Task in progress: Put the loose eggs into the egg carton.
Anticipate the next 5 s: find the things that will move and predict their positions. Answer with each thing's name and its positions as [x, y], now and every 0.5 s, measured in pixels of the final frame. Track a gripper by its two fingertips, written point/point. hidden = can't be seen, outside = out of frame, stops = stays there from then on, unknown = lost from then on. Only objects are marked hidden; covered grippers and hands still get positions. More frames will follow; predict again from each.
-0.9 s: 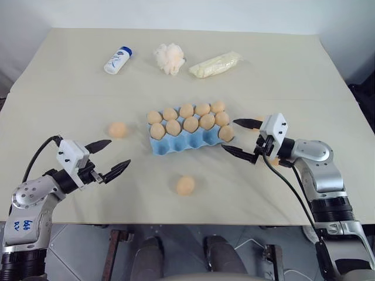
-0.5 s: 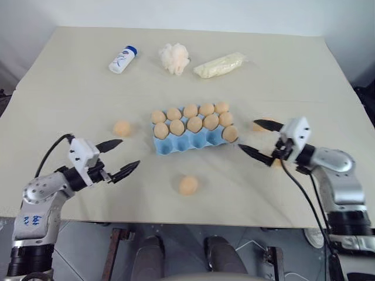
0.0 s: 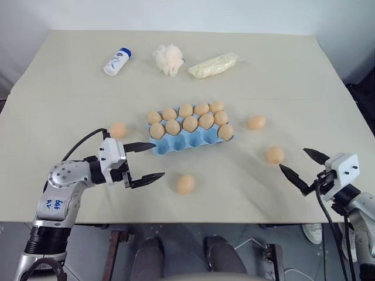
brown egg: [275, 155] [275, 157] [236, 139] [211, 135] [206, 135] [204, 135] [200, 134] [196, 134] [196, 134] [201, 135] [206, 135]
brown egg: [256, 122] [258, 123] hidden [254, 121] [253, 121] [250, 120] [245, 118] [227, 118] [188, 135] [185, 139] [190, 139]
brown egg: [186, 184] [186, 185] [185, 185] [183, 184] [183, 184] [181, 183] [178, 184] [175, 185] [175, 185] [178, 185] [183, 184]
brown egg: [118, 130] [119, 130] [117, 130] [114, 131] [114, 131] [111, 132] [106, 134] [102, 135] [102, 135] [107, 133] [113, 131]
left gripper: [156, 145]/[165, 173] [154, 143]/[165, 171] [140, 141]/[154, 167] [138, 142]/[152, 166] [145, 138]/[159, 162] [149, 136]/[163, 160] [144, 138]/[158, 162] [134, 139]/[150, 162] [131, 141]/[147, 164] [131, 148]/[145, 170] [149, 166]/[157, 193]
right gripper: [303, 149]/[279, 164] [271, 145]/[258, 157] [224, 127]/[216, 140] [206, 115]/[194, 135] [257, 135]/[238, 153] [273, 126]/[252, 140] [255, 111]/[238, 122] [228, 108]/[214, 123] [185, 119]/[175, 143] [226, 144]/[219, 172] [245, 154]/[240, 184]

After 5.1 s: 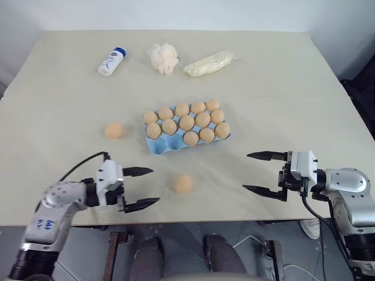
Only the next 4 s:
brown egg: [183, 183] [182, 182] [173, 135] [173, 139] stops
brown egg: [114, 131] [111, 131] [114, 129] [113, 130] [114, 130] [112, 131] [114, 131] [134, 132] [151, 142]
left gripper: [154, 170]/[160, 198] [189, 167]/[196, 190] [177, 122]/[187, 138] [141, 128]/[157, 147] [105, 133]/[126, 150] [102, 124]/[124, 135] [112, 123]/[131, 132] [137, 123]/[147, 133] [148, 124]/[160, 140]
right gripper: [247, 155]/[242, 186] [248, 155]/[242, 184] [246, 153]/[240, 181] [241, 150]/[234, 179] [233, 148]/[227, 176] [229, 145]/[223, 173] [227, 142]/[220, 171] stops

